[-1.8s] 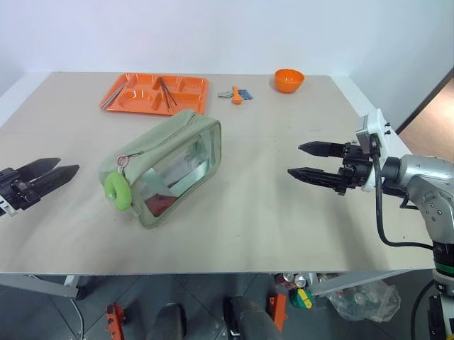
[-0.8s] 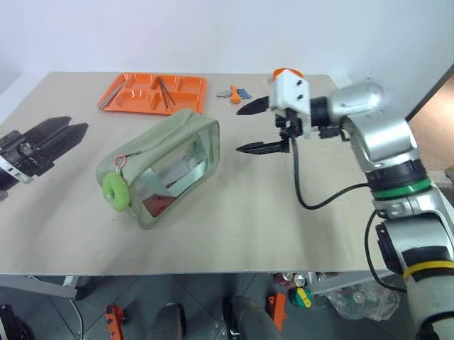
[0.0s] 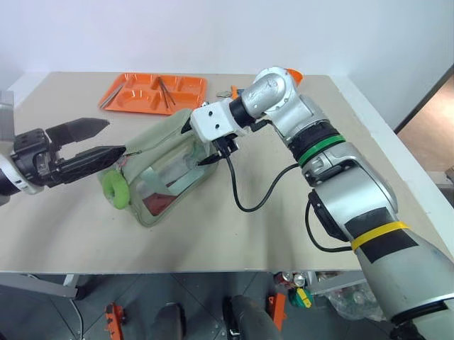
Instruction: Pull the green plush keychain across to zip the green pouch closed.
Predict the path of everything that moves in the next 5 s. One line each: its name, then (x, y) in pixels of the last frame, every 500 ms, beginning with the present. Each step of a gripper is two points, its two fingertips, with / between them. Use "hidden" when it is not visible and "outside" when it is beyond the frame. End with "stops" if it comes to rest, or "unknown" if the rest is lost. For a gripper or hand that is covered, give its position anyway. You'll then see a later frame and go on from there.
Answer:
green zippered pouch: (160, 167) (160, 169) (182, 137) (184, 132) (194, 154) (183, 171) stops
green plush ring keychain: (116, 189) (124, 195) (136, 140) (109, 107) (131, 120) (115, 156) (114, 155) (114, 155) (113, 154) (113, 153) (117, 155)
left gripper: (110, 123)/(126, 149) (94, 112)/(110, 131) (99, 128)/(115, 144) (100, 125)/(118, 137) (104, 125)/(120, 139) (99, 118)/(115, 132) (96, 128)/(111, 142) (93, 138)/(108, 153) (96, 141)/(109, 157) (101, 144)/(115, 161) (95, 151)/(109, 162)
right gripper: (181, 133)/(197, 164) (192, 145)/(193, 158) (209, 120)/(211, 133) (213, 118)/(209, 132) (215, 139)/(211, 151) (195, 156)/(197, 181) (222, 154)/(219, 179) (250, 152)/(240, 178) (247, 162)/(238, 180) (238, 178)/(233, 184) (239, 183)/(235, 186)

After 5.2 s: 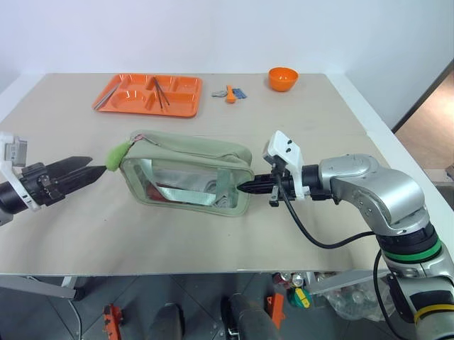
green plush ring keychain: (118, 156) (118, 154) (118, 151) (115, 144) (139, 116) (167, 132) (165, 133) (164, 133) (163, 134) stops
left gripper: (93, 159)/(107, 167) (107, 147)/(118, 162) (116, 149)/(126, 159) (110, 137)/(113, 139) (132, 106)/(136, 110) (162, 115)/(170, 127) (150, 129)/(158, 141) (137, 144)/(146, 154) (128, 157)/(133, 161) stops
right gripper: (240, 184)/(237, 187) (240, 185)/(236, 188) (240, 185)/(236, 188) (240, 185)/(236, 187) (239, 184)/(235, 186) (239, 184)/(235, 187) (238, 184)/(234, 187) (238, 185)/(233, 188) (237, 185)/(233, 188) (242, 178)/(234, 193) (279, 121)/(267, 145)

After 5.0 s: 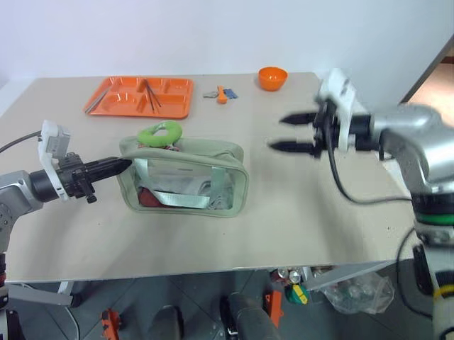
green zippered pouch: (182, 176) (186, 177) (187, 177) (187, 177) (187, 177) (188, 177) (190, 176) (192, 178) (194, 177) (197, 179) (196, 181)
green plush ring keychain: (160, 134) (164, 133) (165, 133) (164, 133) (161, 132) (211, 130) (244, 137) (261, 162) (277, 160) (290, 172) (268, 205)
left gripper: (126, 158)/(132, 161) (129, 158)/(135, 161) (130, 159)/(135, 163) (130, 159)/(135, 163) (130, 159)/(135, 162) (131, 158)/(137, 161) (134, 157)/(139, 160) (137, 157)/(142, 160) stops
right gripper: (279, 121)/(267, 145) (199, 85)/(193, 93) (175, 120)/(172, 125) (169, 130)/(164, 135) (170, 127)/(167, 131) (220, 124)/(217, 128) (253, 132)/(251, 136) (270, 158)/(267, 164) (287, 157)/(284, 163) (302, 167)/(299, 174) (269, 202)/(268, 207)

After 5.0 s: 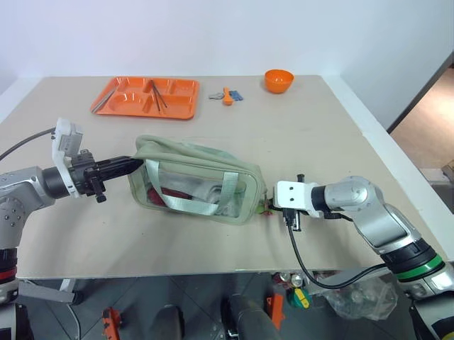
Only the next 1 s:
green plush ring keychain: (268, 205) (277, 183) (262, 192)
left gripper: (138, 158)/(144, 161) (134, 155)/(142, 164) (104, 165)/(120, 174)
right gripper: (269, 202)/(268, 207) (285, 175)/(279, 181) (312, 151)/(300, 174)

